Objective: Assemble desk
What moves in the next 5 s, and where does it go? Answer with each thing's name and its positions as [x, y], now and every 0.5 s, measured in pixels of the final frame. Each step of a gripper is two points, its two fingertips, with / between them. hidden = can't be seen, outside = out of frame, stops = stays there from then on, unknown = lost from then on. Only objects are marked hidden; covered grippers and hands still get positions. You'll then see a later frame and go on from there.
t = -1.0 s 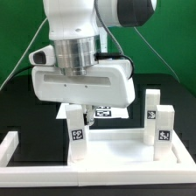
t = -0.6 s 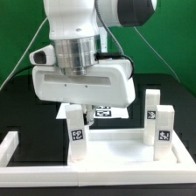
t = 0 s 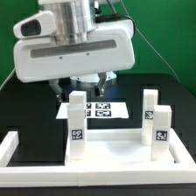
white desk leg: [77, 133] [78, 134] [77, 134] [73, 134] [71, 134] [74, 134] [78, 134] [78, 134] [78, 135] [80, 135] [83, 135]
white desk top with attached legs: [120, 145] [120, 145] [120, 145] [118, 145] [118, 145] [119, 145] [121, 145] [122, 145] [124, 145] [125, 145] [127, 145]
gripper: [68, 100]/[92, 96] [53, 104]/[89, 101] [53, 117]/[87, 116] [63, 117]/[77, 118] [69, 117]/[77, 121] [81, 118]/[80, 124] [74, 115]/[96, 122] [66, 118]/[98, 120] [75, 118]/[88, 120] [86, 116]/[87, 121] [89, 118]/[94, 125]

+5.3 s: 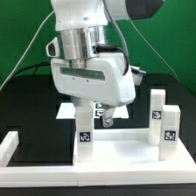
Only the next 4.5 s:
gripper: [84, 118]/[104, 124] [70, 123]/[105, 122] [77, 123]/[98, 124] [81, 120]/[89, 125] [85, 120]/[86, 125] [80, 121]/[100, 128] [70, 123]/[102, 125] [77, 123]/[92, 126] [84, 121]/[86, 127] [87, 120]/[82, 126]

